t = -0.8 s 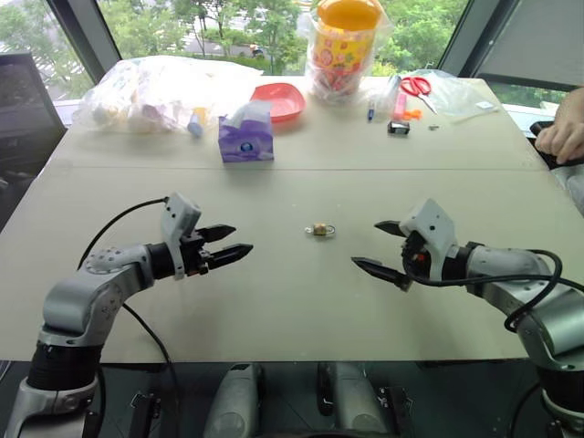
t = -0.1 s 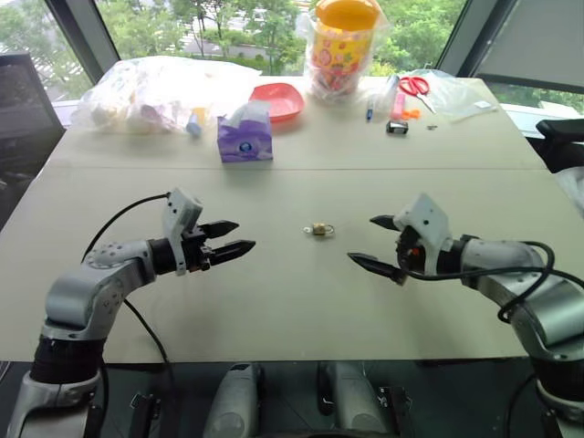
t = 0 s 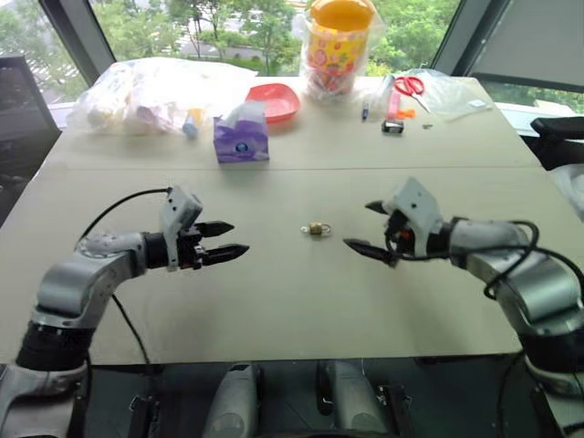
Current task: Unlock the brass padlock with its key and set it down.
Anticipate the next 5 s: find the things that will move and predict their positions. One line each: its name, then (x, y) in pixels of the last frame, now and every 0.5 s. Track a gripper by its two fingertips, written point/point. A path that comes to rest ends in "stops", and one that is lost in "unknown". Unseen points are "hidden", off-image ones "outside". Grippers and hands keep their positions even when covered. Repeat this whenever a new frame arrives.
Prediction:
brass padlock: (318, 228) (320, 228) (311, 222) (305, 189) (304, 175) (304, 175) (306, 181) (306, 182) (303, 179) (301, 177) (297, 177)
small silver key: (306, 229) (308, 230) (299, 222) (291, 189) (289, 175) (290, 174) (293, 180) hidden hidden hidden hidden
left gripper: (235, 226)/(249, 247) (233, 221)/(244, 246) (239, 225)/(251, 249) (267, 180)/(278, 194) (282, 169)/(292, 179) (290, 171)/(295, 177) (296, 178)/(297, 181) (300, 180)/(300, 184) (303, 177)/(304, 184) (305, 175)/(307, 183) (299, 175)/(302, 183)
right gripper: (365, 206)/(342, 240) (332, 207)/(319, 240) (315, 212)/(309, 229) (305, 181)/(302, 196) (304, 167)/(301, 183) (304, 166)/(301, 183) (307, 173)/(304, 190) (307, 175)/(304, 191) (304, 173)/(302, 190) (302, 171)/(300, 188) (317, 154)/(300, 179)

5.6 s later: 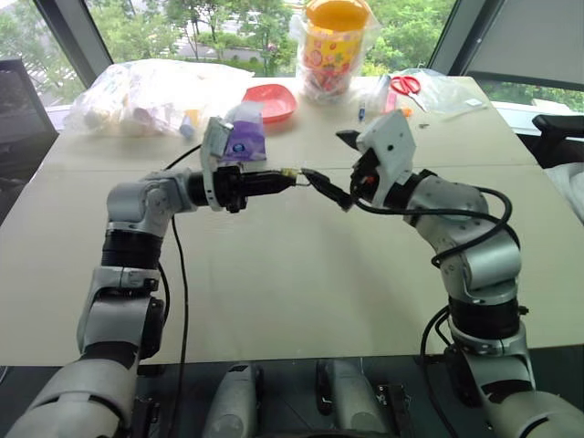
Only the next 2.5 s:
brass padlock: (291, 176) (290, 182) (291, 186) (292, 188) (303, 200) (321, 231)
left gripper: (293, 174)/(296, 182) (292, 180)/(294, 187) (293, 184)/(295, 191) (294, 185)/(296, 192) (309, 195)/(310, 201) (337, 223)/(333, 227)
right gripper: (335, 133)/(300, 169) (334, 151)/(304, 187) (347, 157)/(317, 191) (339, 164)/(311, 199) (357, 181)/(331, 218) (367, 206)/(345, 245)

